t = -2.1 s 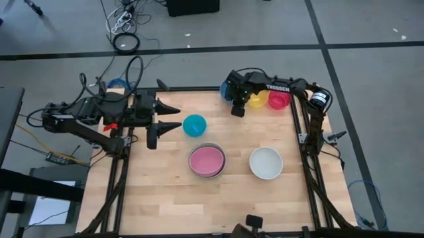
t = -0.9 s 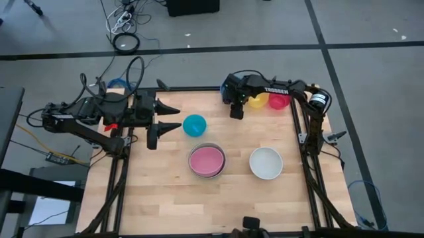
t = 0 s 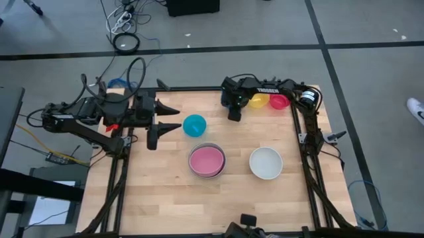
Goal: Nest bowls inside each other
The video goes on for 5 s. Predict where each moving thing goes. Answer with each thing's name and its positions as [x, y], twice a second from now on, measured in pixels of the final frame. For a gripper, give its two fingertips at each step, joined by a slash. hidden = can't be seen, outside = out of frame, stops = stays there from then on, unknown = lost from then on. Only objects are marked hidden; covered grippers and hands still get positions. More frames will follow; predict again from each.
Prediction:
blue bowl: [234, 95] [229, 100] [223, 105] [215, 134] [210, 151] [208, 159] [208, 163] [208, 161] [208, 156] stops
robot's left gripper: [179, 112]/[181, 125] [179, 113]/[181, 125] [179, 113]/[182, 125] [172, 106]/[177, 118] [172, 106]/[177, 117] [172, 106]/[177, 117] [171, 106]/[177, 117] [172, 106]/[177, 117] [172, 107]/[177, 118] [174, 109]/[179, 120] [176, 116]/[180, 128]
robot's right gripper: [232, 112]/[232, 109] [231, 110]/[231, 110] [224, 120]/[224, 120] [219, 152]/[219, 152] [214, 168]/[214, 168] [215, 182]/[215, 182] [213, 177]/[211, 169] [212, 184]/[210, 177] [211, 178]/[210, 171] [227, 167]/[226, 160] [243, 161]/[243, 154]

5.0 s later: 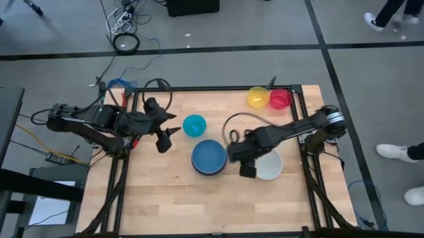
white bowl: [266, 163] [266, 163] [266, 163] [266, 163] [264, 162] [257, 156] [234, 151] [216, 154] [208, 156] stops
robot's right gripper: [244, 161]/[245, 153] [262, 174]/[264, 167] [265, 181]/[267, 174] [264, 182]/[266, 175] [260, 178]/[260, 178] [253, 171]/[253, 171] [235, 166]/[235, 166] [216, 172]/[216, 172] [210, 171]/[209, 166] [210, 167]/[209, 158] [220, 133]/[220, 124]

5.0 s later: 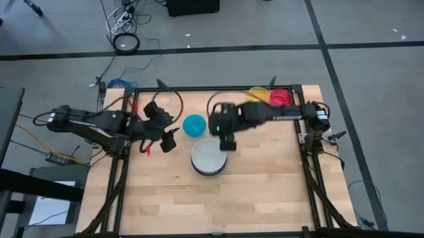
teal bowl: [194, 126] [194, 126] [194, 126] [194, 126] [193, 125] [193, 117] [195, 124] [204, 148] [208, 156] stops
robot's left gripper: [174, 118]/[179, 128] [181, 124]/[184, 135] [183, 126]/[183, 135] [189, 128]/[188, 136] [189, 132]/[188, 138] [188, 128]/[188, 128] [193, 135]/[193, 135] [199, 162]/[199, 162] [203, 169]/[203, 169] [206, 163]/[204, 168] [208, 137]/[207, 145]
robot's right gripper: [220, 133]/[220, 124] [229, 118]/[231, 111] [237, 98]/[239, 92] [245, 92]/[248, 85] [257, 86]/[261, 79] [259, 86]/[263, 79] [263, 84]/[268, 77] [268, 78]/[272, 72] [267, 83]/[270, 76] [264, 88]/[269, 80] [256, 95]/[260, 89]

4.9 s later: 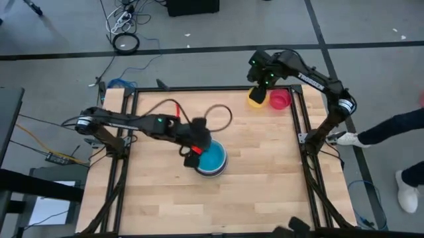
translucent yellow bowl: [258, 97] [258, 99] [258, 97] [254, 96] [254, 96] [255, 97] [253, 97] [251, 100] [250, 103] [250, 114] [247, 121]
robot's left gripper: [209, 144]/[208, 151] [197, 119]/[197, 128] [192, 111]/[194, 119] [187, 107]/[189, 116] stops
robot's right gripper: [256, 95]/[260, 88] [260, 106]/[265, 102] [258, 108]/[263, 103] [257, 110]/[261, 105] [253, 103]/[257, 97] [253, 108]/[257, 103] [254, 108]/[255, 106] [253, 111]/[254, 110] [253, 113]/[255, 108] [257, 126]/[258, 122] [250, 130]/[250, 125]

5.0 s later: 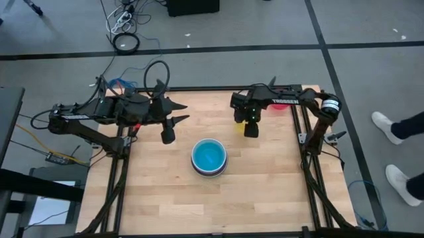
translucent yellow bowl: [247, 121] [245, 122] [244, 122] [241, 124] [238, 126] [235, 128] [226, 139] [216, 150] [212, 155] stops
robot's left gripper: [187, 107]/[189, 115] [186, 108]/[188, 116] [186, 107]/[188, 116] [186, 107]/[188, 116] [186, 107]/[188, 116] [183, 100]/[186, 108] [182, 93]/[186, 100] stops
robot's right gripper: [250, 130]/[250, 125] [247, 132]/[247, 126] [245, 132]/[246, 127] [247, 134]/[248, 130] [248, 134]/[248, 134] [233, 137]/[233, 137] [222, 158]/[222, 158] [215, 168]/[215, 168] [217, 172]/[216, 167] [217, 172]/[215, 164] [212, 169]/[212, 169]

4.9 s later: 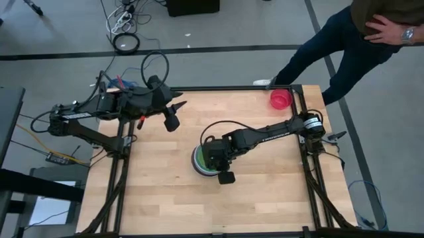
robot's left gripper: [182, 94]/[185, 102] [181, 94]/[185, 101] [179, 96]/[182, 104] [171, 95]/[175, 103] stops
robot's right gripper: [215, 169]/[215, 168] [213, 157]/[213, 154] [221, 122]/[223, 115] [245, 109]/[248, 104] [253, 113]/[257, 110] [263, 113]/[267, 109] [269, 108]/[274, 106] [266, 106]/[272, 104] [269, 105]/[276, 103] [267, 109]/[273, 107] [266, 107]/[271, 105]

